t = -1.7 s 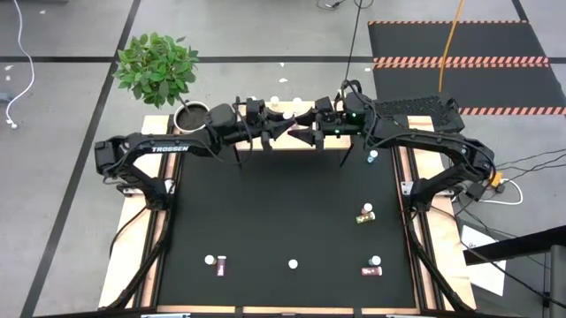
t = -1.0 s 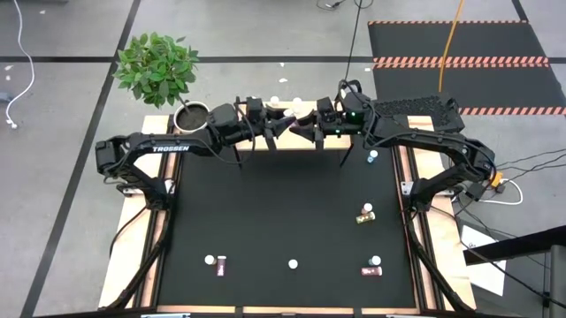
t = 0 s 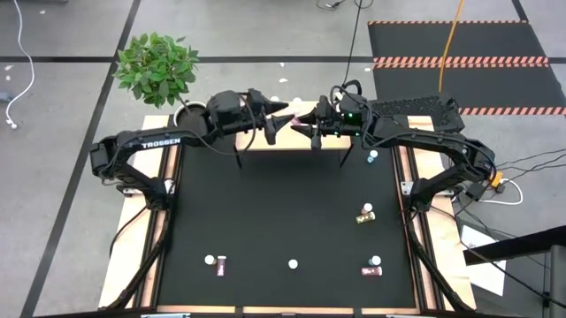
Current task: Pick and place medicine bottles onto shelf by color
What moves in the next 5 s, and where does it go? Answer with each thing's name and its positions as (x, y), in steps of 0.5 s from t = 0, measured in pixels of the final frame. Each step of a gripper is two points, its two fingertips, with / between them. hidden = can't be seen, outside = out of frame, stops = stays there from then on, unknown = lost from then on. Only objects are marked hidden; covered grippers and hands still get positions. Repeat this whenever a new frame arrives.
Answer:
purple bottle with white cap: (294, 118) (294, 119) (294, 119) (297, 107) (314, 105) hidden hidden hidden hidden (303, 108) (306, 115)
left gripper: (295, 115)/(289, 104) (294, 115)/(290, 107) (294, 116)/(291, 109) (294, 107)/(289, 99) (313, 106)/(310, 97) (314, 107)/(312, 99) (315, 108)/(313, 100) (317, 109)/(315, 102) (317, 107)/(314, 100) (313, 107)/(311, 99) (313, 114)/(311, 107)
right gripper: (290, 126)/(296, 118) (290, 127)/(296, 118) (291, 129)/(297, 119) (322, 116)/(328, 103) (338, 111)/(345, 98) (341, 114)/(347, 100) (345, 117)/(348, 102) (348, 119)/(350, 104) (339, 110)/(345, 100) (325, 111)/(331, 102) (318, 123)/(322, 112)

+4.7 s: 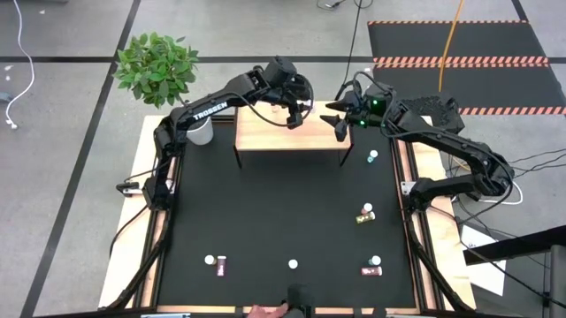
purple bottle with white cap: (303, 108) (307, 120) (312, 133) (314, 141) (316, 141) (324, 130) (333, 118) (339, 114) stops
left gripper: (311, 107)/(309, 100) (314, 119)/(312, 112) (317, 131)/(315, 124) (320, 139)/(318, 131) (322, 141)/(320, 132) (326, 141)/(323, 125) (330, 140)/(326, 119) (332, 130)/(331, 116) (333, 125)/(334, 114) stops
right gripper: (319, 116)/(325, 105) (317, 128)/(321, 117) (315, 141)/(317, 129) (314, 149)/(316, 137) (315, 149)/(318, 140) (317, 138)/(323, 129) (320, 126)/(327, 118) (327, 122)/(336, 114) stops

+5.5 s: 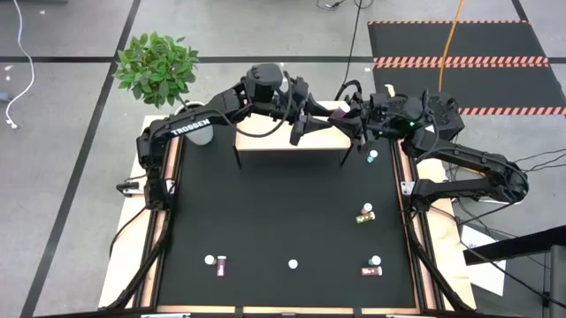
purple bottle with white cap: (340, 113) (343, 111) (341, 114) (342, 113) (341, 112) (346, 111) (345, 110) (345, 110) (344, 110) (331, 176) (339, 177)
left gripper: (333, 125)/(334, 112) (334, 132)/(333, 117) (336, 130)/(335, 115) (338, 125)/(338, 115) (337, 124)/(337, 113) (340, 120)/(341, 113) (339, 120)/(340, 113) (338, 122)/(338, 113) (337, 126)/(335, 112) (338, 121)/(337, 115) (319, 145)/(318, 135)
right gripper: (327, 119)/(336, 111) (330, 118)/(337, 110) (329, 121)/(337, 112) (330, 120)/(337, 111) (330, 119)/(334, 110) (332, 116)/(329, 102) (331, 115)/(329, 105) (330, 114)/(328, 105) (329, 113)/(327, 105) (327, 114)/(326, 107) (340, 163)/(337, 148)

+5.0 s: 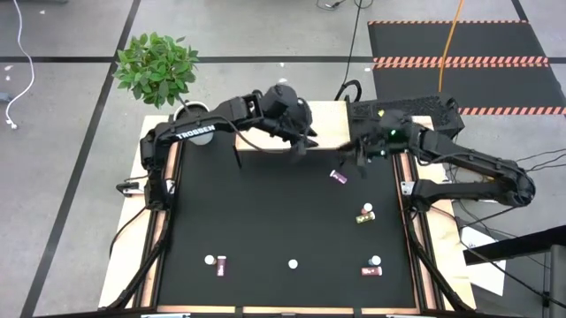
purple bottle with white cap: (339, 177) (338, 177) (336, 176) (333, 176) (332, 168) (339, 154) (339, 147) (335, 145) (332, 143) (328, 141) (325, 139)
left gripper: (319, 145)/(318, 135) (306, 129)/(301, 117) (300, 123)/(295, 110) (296, 119)/(290, 106) (302, 124)/(297, 110) (322, 141)/(321, 126) (331, 147)/(330, 133) stops
right gripper: (340, 163)/(337, 148) (332, 179)/(336, 166) (331, 182)/(336, 171) (332, 181)/(337, 172) (332, 174)/(337, 166) (336, 160)/(341, 153) (336, 154)/(340, 146) (333, 153)/(336, 145) (329, 152)/(333, 143) (325, 151)/(329, 142) (325, 154)/(328, 142)

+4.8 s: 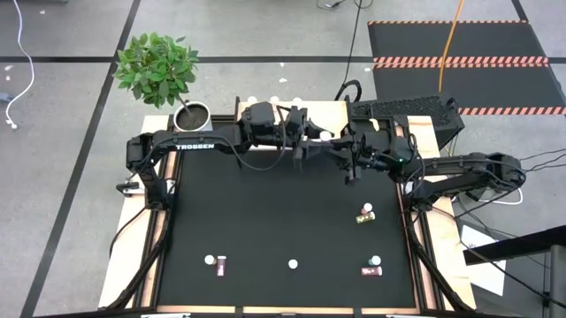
purple bottle with white cap: (325, 140) (325, 136) (315, 139) (312, 140) (316, 140) (317, 140) (317, 139) (318, 119) (318, 100) (320, 104) (320, 105)
left gripper: (331, 145)/(331, 134) (332, 140)/(332, 133) (328, 145)/(322, 135) (324, 145)/(317, 135) (322, 144)/(317, 133) (322, 144)/(317, 133) (322, 144)/(317, 132) (299, 116)/(289, 101) (276, 88)/(261, 70) (270, 88)/(255, 72) (269, 89)/(255, 73)
right gripper: (324, 152)/(327, 141) (328, 156)/(329, 142) (342, 137)/(345, 123) (319, 139)/(322, 124) (314, 143)/(317, 130) (316, 141)/(319, 132) (315, 140)/(319, 132) (315, 121)/(320, 113) (315, 101)/(321, 94) (316, 107)/(322, 100) (316, 107)/(322, 99)

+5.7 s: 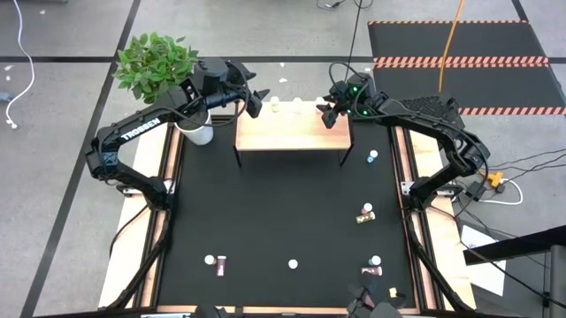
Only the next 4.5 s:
left gripper: (271, 90)/(256, 74) (246, 132)/(240, 119) (223, 172)/(225, 160) (210, 205)/(214, 188) (197, 237)/(204, 216) (199, 261)/(206, 245) (205, 263)/(213, 246) (213, 269)/(218, 250) (215, 264)/(217, 254) (211, 264)/(214, 255)
right gripper: (316, 107)/(323, 97) (317, 126)/(322, 113) (315, 147)/(319, 131) (301, 176)/(305, 161) (286, 205)/(291, 190) (279, 223)/(284, 208) (279, 220)/(284, 206) (281, 218)/(286, 203) (278, 213)/(283, 201) (278, 212)/(282, 201)

